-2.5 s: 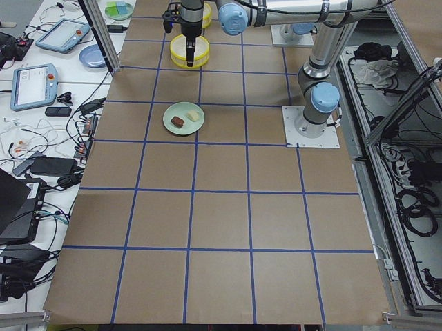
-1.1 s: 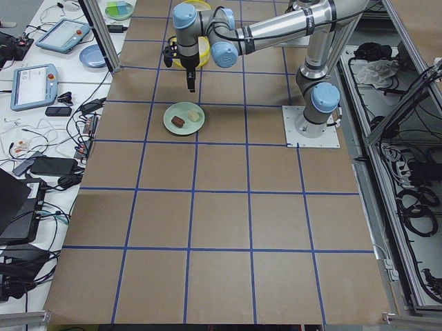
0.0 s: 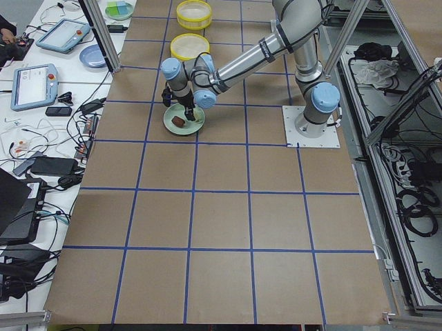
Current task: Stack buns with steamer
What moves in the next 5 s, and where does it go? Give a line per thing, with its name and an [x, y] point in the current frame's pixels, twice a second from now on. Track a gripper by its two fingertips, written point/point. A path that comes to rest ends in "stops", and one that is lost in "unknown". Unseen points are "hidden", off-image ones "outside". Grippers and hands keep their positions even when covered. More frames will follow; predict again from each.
pale cream bun: [193, 115] [186, 112] [182, 102] [181, 77] [181, 53] [180, 49] hidden hidden hidden hidden hidden
yellow steamer tier: [194, 14] [194, 14] [194, 14] [194, 13] [194, 12] [193, 5] [191, 7] [189, 9] [185, 17] [181, 28] [183, 32]
robot's left gripper: [194, 120]/[193, 108] [193, 118]/[193, 113] [180, 105]/[180, 103] [172, 72]/[172, 70] [180, 49]/[179, 48] [188, 49]/[187, 46] [190, 51]/[184, 38] [180, 55]/[176, 39] [172, 77]/[171, 62] [169, 98]/[171, 83] [171, 116]/[178, 102]
robot's right gripper: outside [192, 3]/outside [193, 5]/outside [194, 6]/[194, 4] [194, 2]/[194, 1] outside outside outside [186, 6]/[186, 5] [187, 19]/[187, 18] [191, 24]/[191, 23]

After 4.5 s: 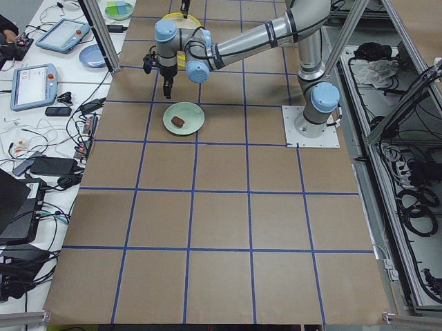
brown bun: [178, 122] [178, 122] [178, 122] [177, 122] [176, 123] [174, 117] [170, 105] [167, 93] [167, 79] [173, 61] [180, 43]
yellow steamer tier: [181, 28] [183, 33] [186, 37] [187, 40] stops
robot's left gripper: [169, 99]/[171, 84] [171, 117]/[178, 103] [174, 126]/[182, 111] [175, 129]/[182, 115] [176, 128]/[181, 118] [176, 124]/[177, 121] [173, 114]/[173, 112] [168, 96]/[168, 95] [165, 87]/[165, 85] [162, 68]/[162, 66] [169, 42]/[168, 40]
robot's right gripper: [187, 19]/[187, 18] [191, 25]/[192, 24] [193, 27]/[193, 26] [193, 29]/[194, 28] [194, 30]/[194, 29] [194, 31]/[195, 30] [194, 31]/[196, 28] [193, 30]/[196, 22] [197, 14]/[200, 5] outside outside

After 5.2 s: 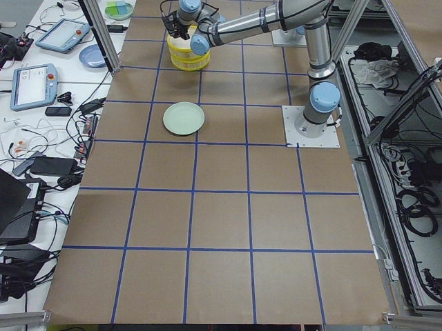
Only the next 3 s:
brown bun: [183, 34] [186, 41] [187, 44] [185, 42] [182, 40] stops
robot's left gripper: [178, 35]/[177, 34] [189, 41]/[184, 31] [191, 42]/[183, 26] [189, 42]/[182, 26] [180, 57]/[179, 42] [182, 63]/[183, 49] [189, 57]/[189, 44]

